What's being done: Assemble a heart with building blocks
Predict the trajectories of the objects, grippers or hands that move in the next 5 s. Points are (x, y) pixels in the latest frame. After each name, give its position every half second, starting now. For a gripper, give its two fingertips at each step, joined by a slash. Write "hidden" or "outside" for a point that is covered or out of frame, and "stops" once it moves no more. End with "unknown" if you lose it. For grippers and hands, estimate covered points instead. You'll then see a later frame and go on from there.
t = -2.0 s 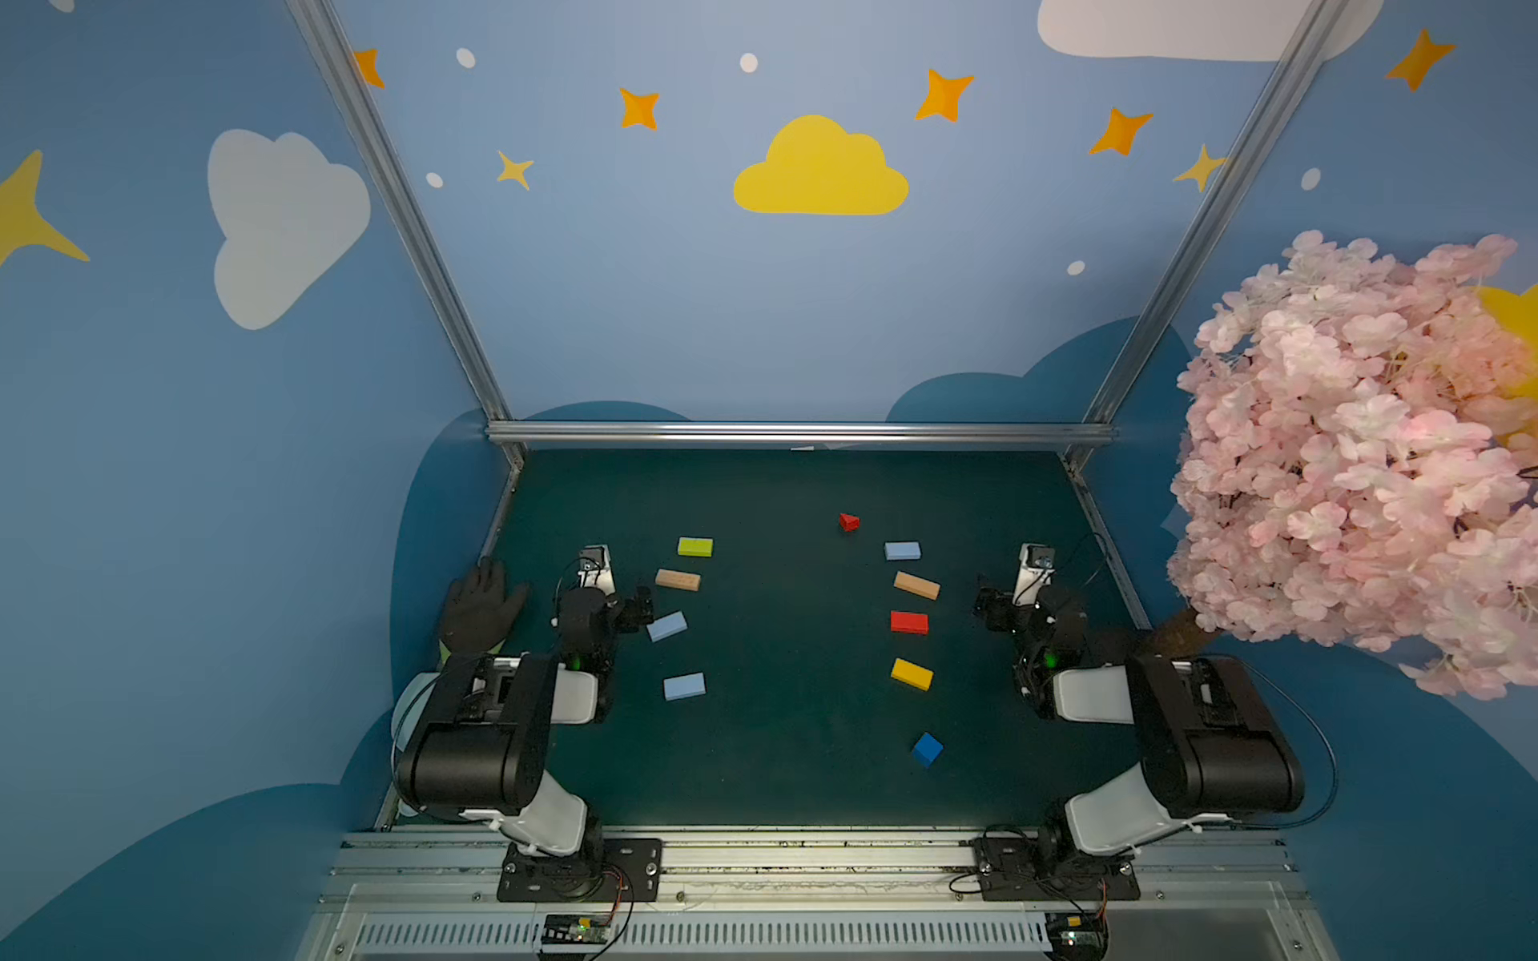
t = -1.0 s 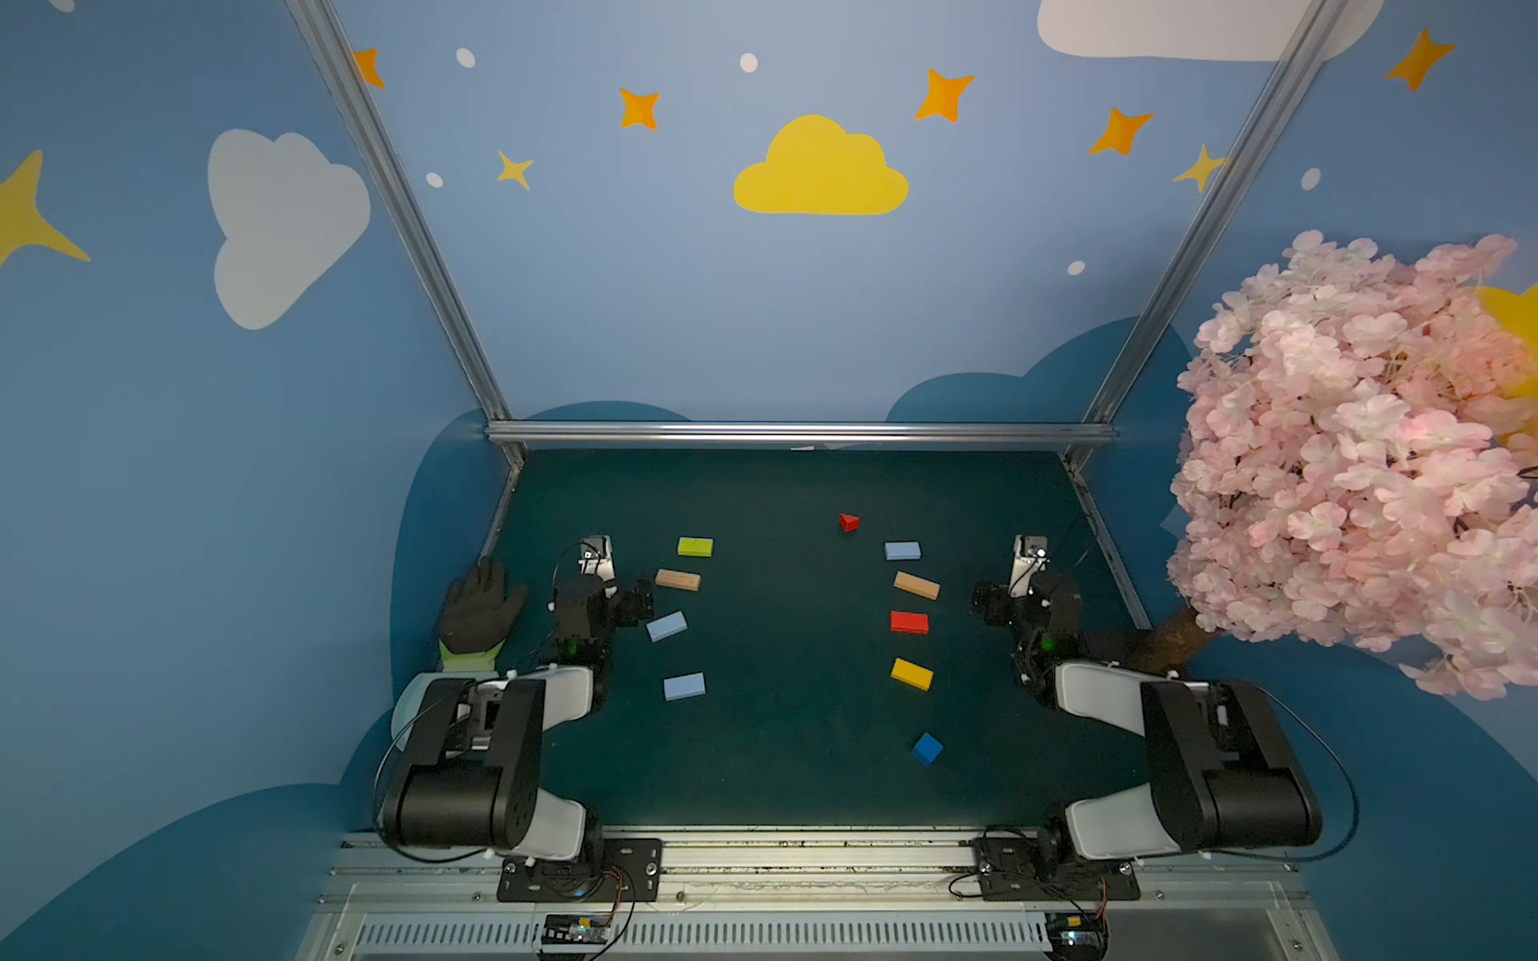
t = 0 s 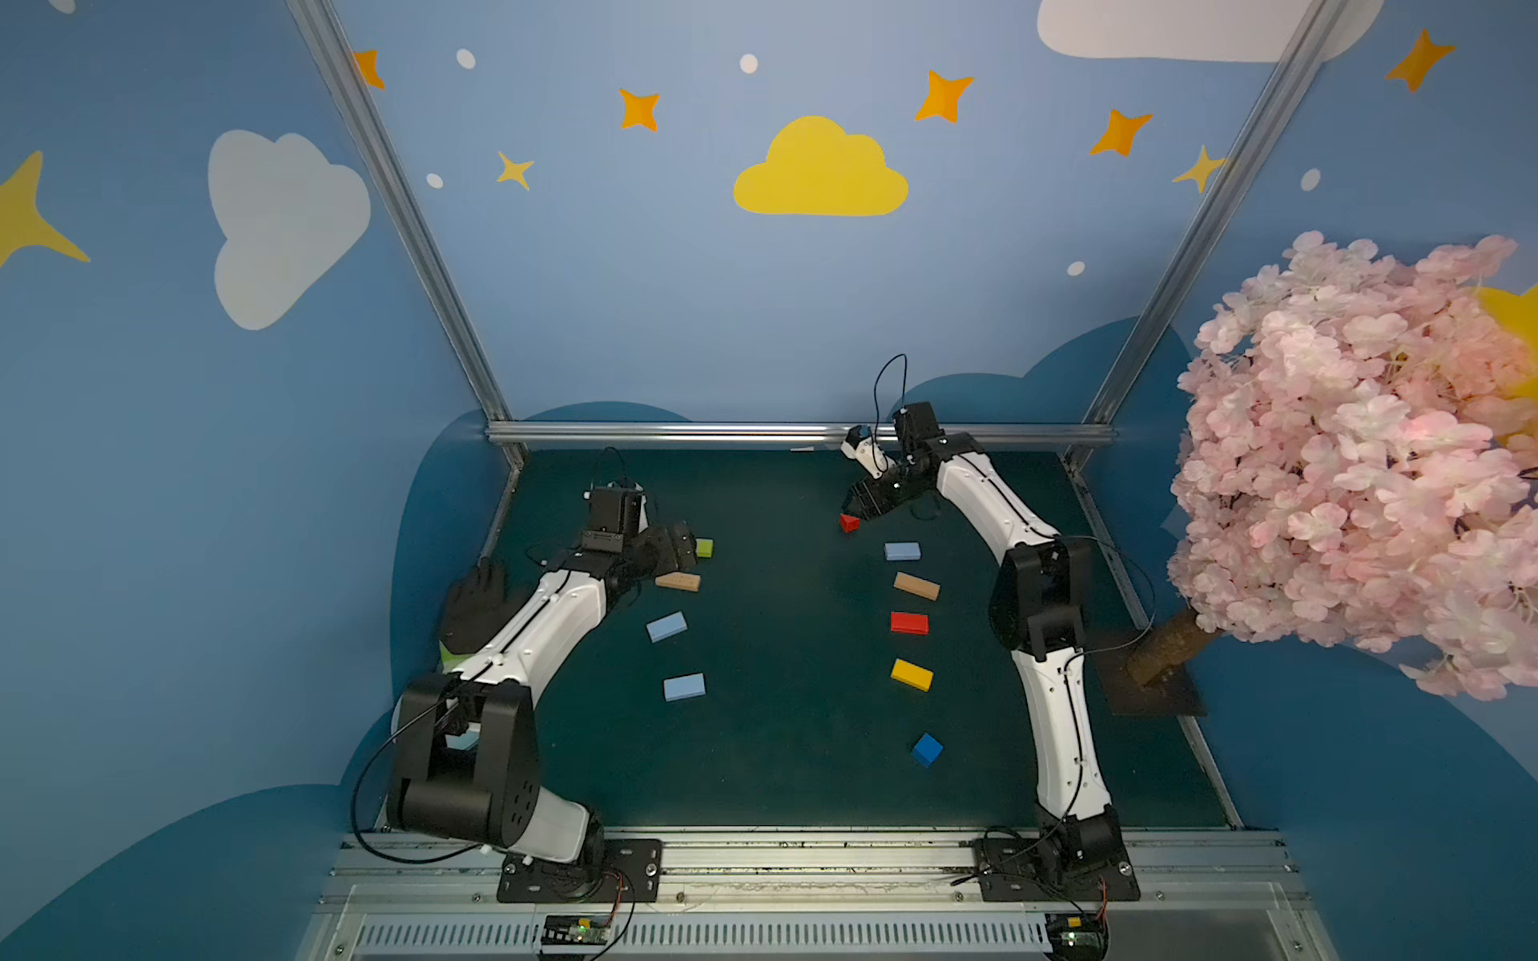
red triangular block: (848, 521) (848, 521) (848, 521) (848, 521) (848, 521) (848, 521) (828, 528) (811, 535) (801, 548) (803, 561) (803, 565)
robot's right gripper: (844, 507)/(866, 494) (844, 517)/(866, 503) (837, 523)/(857, 508) (834, 522)/(853, 508) (838, 521)/(856, 507) (847, 523)/(854, 517) (826, 536)/(832, 529) (804, 540)/(809, 532) (798, 555)/(804, 548) (799, 566)/(805, 559) (794, 578)/(810, 559)

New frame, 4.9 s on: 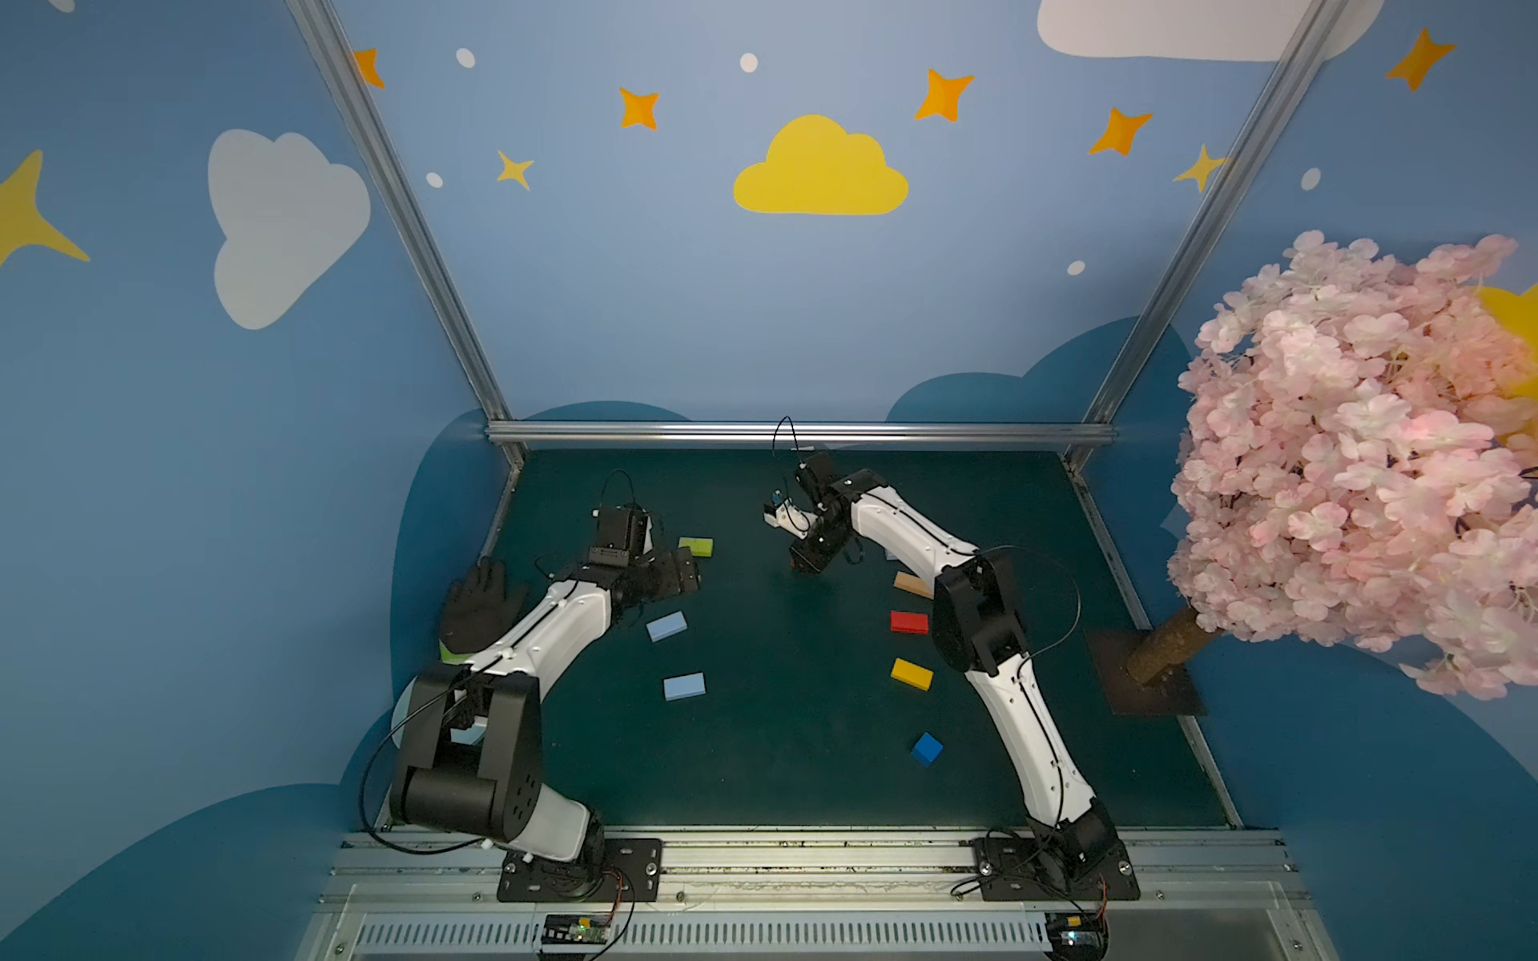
robot's left gripper: (642, 582)/(694, 567) (642, 583)/(694, 568) (648, 568)/(698, 551) (679, 541)/(712, 515) (690, 559)/(713, 529) (692, 552)/(708, 524) (684, 554)/(700, 527) (684, 556)/(699, 531) (679, 558)/(693, 535) (683, 552)/(690, 541) (689, 557)/(698, 548)
robot's right gripper: (798, 569)/(806, 559) (787, 584)/(813, 554) (818, 495)/(861, 466) (914, 494)/(937, 514) (910, 520)/(926, 550) (909, 537)/(922, 565) (909, 543)/(920, 570) (908, 540)/(919, 566) (912, 543)/(919, 562) (912, 547)/(916, 558) (888, 547)/(894, 558)

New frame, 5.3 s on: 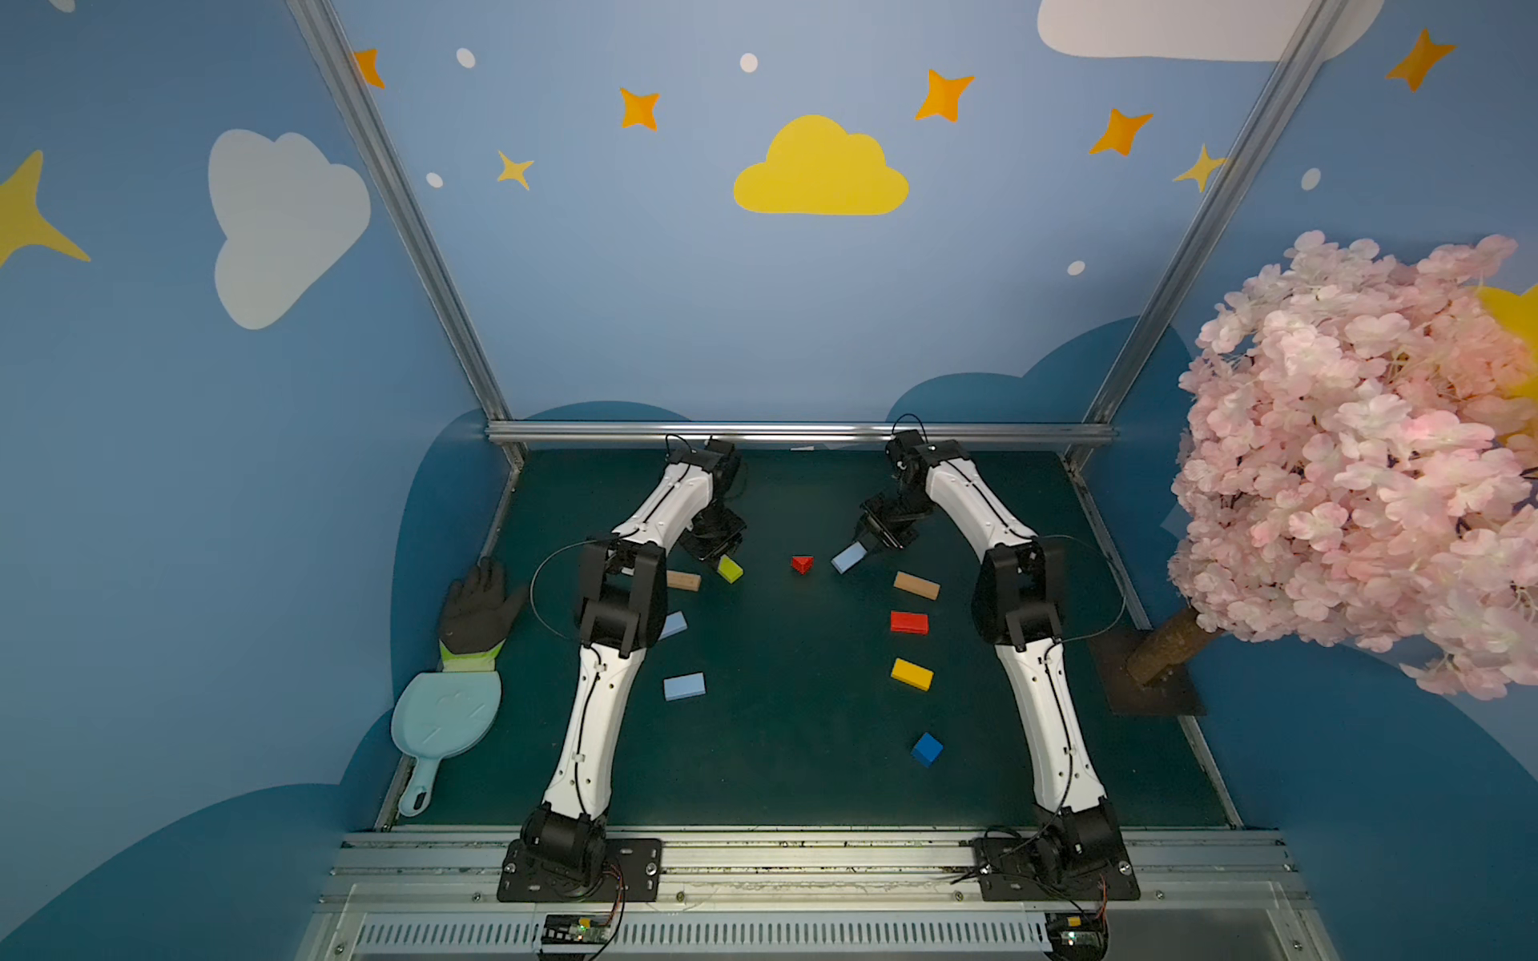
lime green block: (726, 565) (746, 571) (763, 566) (769, 567) stops
robot's left gripper: (713, 565)/(724, 556) (733, 566)/(745, 558) (752, 559)/(763, 551) (758, 567)/(769, 559) stops
robot's right gripper: (856, 543)/(864, 553) (845, 551)/(854, 561) (837, 558)/(846, 568) stops

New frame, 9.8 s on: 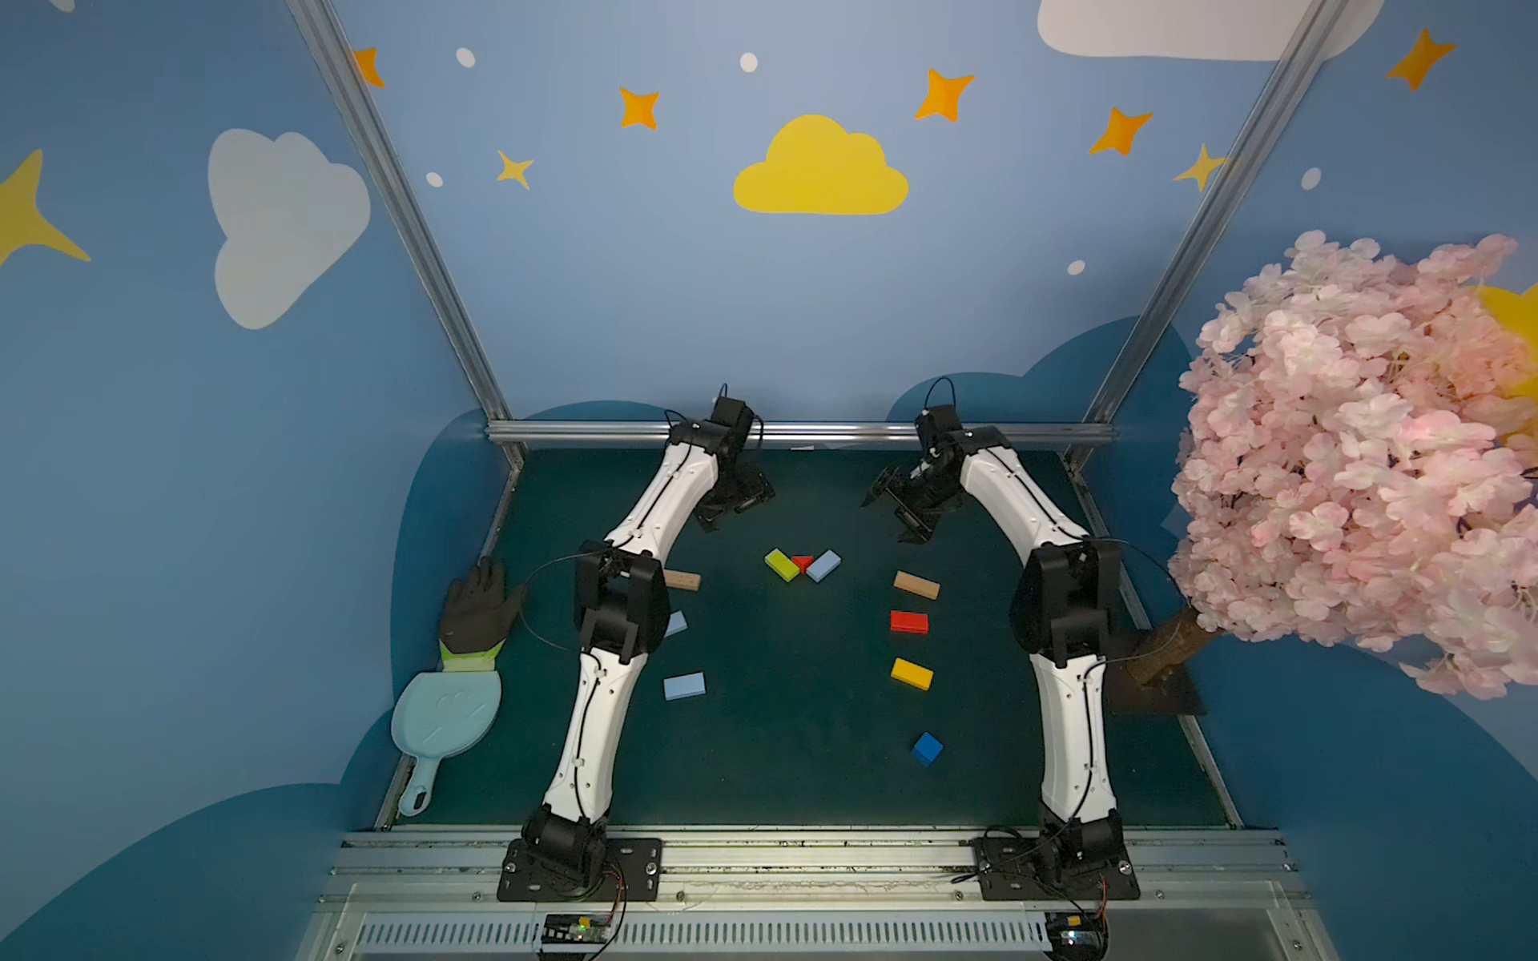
plain wooden block: (678, 579) (678, 579) (678, 579) (679, 579) (687, 583) (695, 586) (733, 601) (733, 598) (735, 589) stops
plain wooden block: (916, 584) (916, 584) (916, 584) (915, 584) (909, 583) (904, 581) (882, 579) (880, 581) (870, 584) stops
robot's left gripper: (718, 524)/(759, 501) (662, 569)/(694, 547) (671, 577)/(697, 552) (674, 595)/(698, 572) (681, 588)/(691, 579) (691, 594)/(703, 591) (727, 604)/(738, 607) (722, 598)/(732, 604) (724, 588)/(732, 596) (733, 586)/(741, 593) (738, 584)/(746, 591)
robot's right gripper: (862, 508)/(892, 538) (923, 576)/(951, 559) (922, 592)/(941, 572) (918, 592)/(935, 573) (922, 593)/(933, 581) (909, 590)/(914, 583) (888, 590)/(894, 584) (885, 593)/(892, 587) (877, 594)/(883, 588) stops

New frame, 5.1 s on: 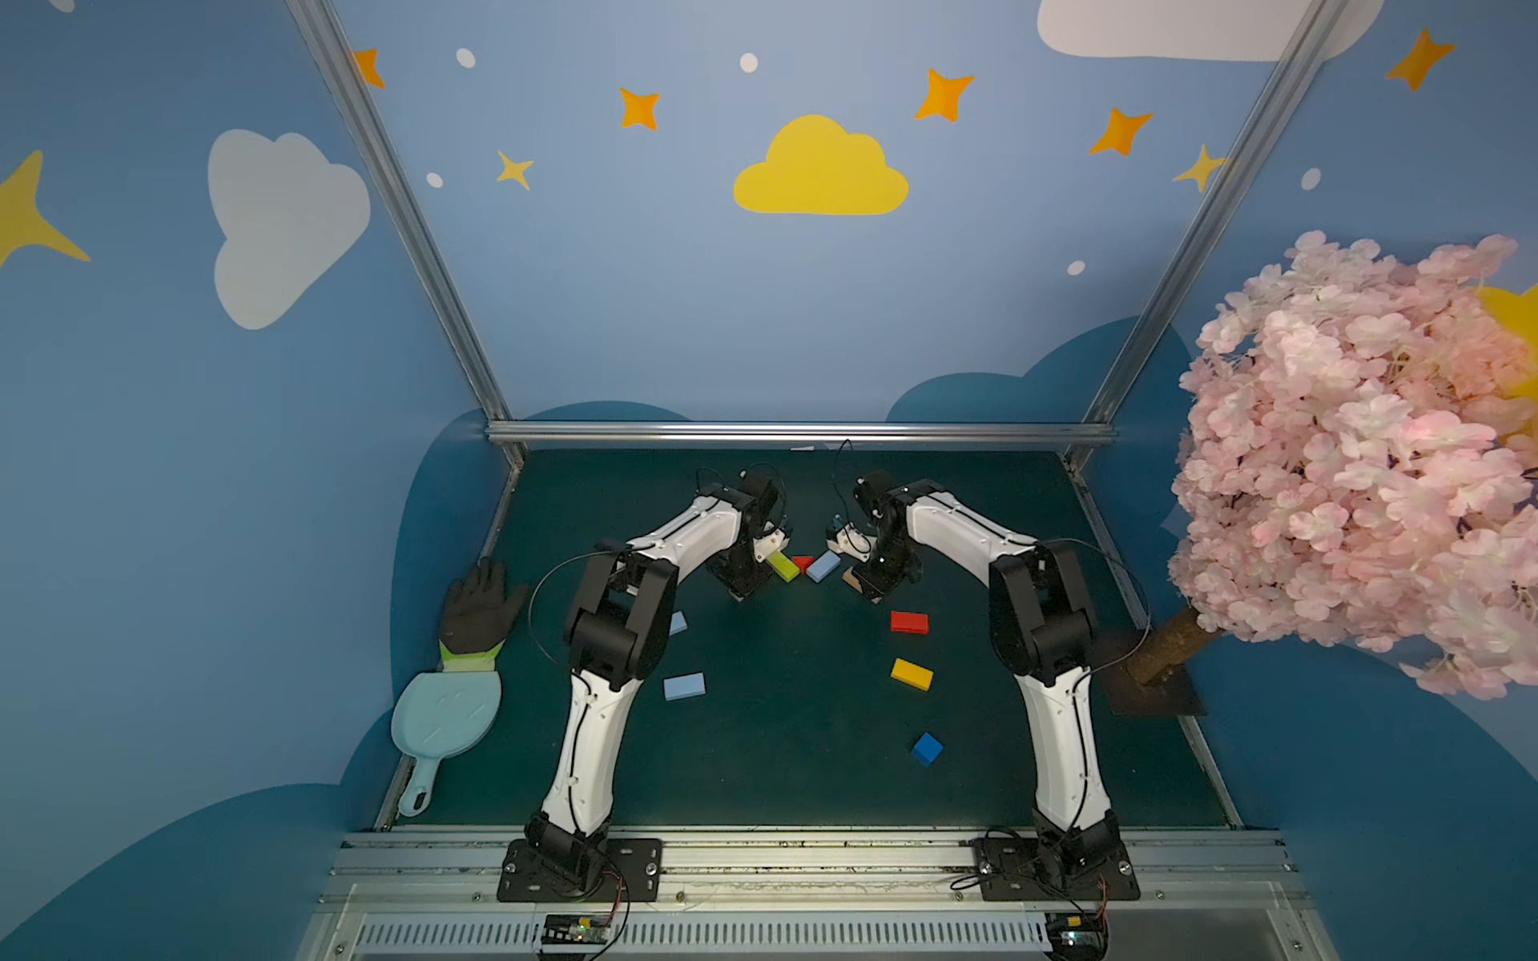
robot's left gripper: (738, 583)/(746, 590) (738, 580)/(746, 587) (738, 579)/(746, 586) (739, 579)/(746, 586) (739, 579)/(747, 586) (741, 576)/(749, 583) (741, 576)/(748, 583) (741, 576)/(748, 583) (736, 571)/(751, 585) (729, 566)/(751, 586) (685, 544)/(734, 565)
robot's right gripper: (869, 595)/(874, 588) (867, 591)/(872, 585) (864, 591)/(870, 585) (864, 590)/(869, 584) (863, 589)/(869, 583) (862, 590)/(868, 584) (862, 590)/(867, 584) (859, 588)/(865, 582) (856, 588)/(864, 581) (843, 602)/(873, 572) (894, 585)/(930, 554)

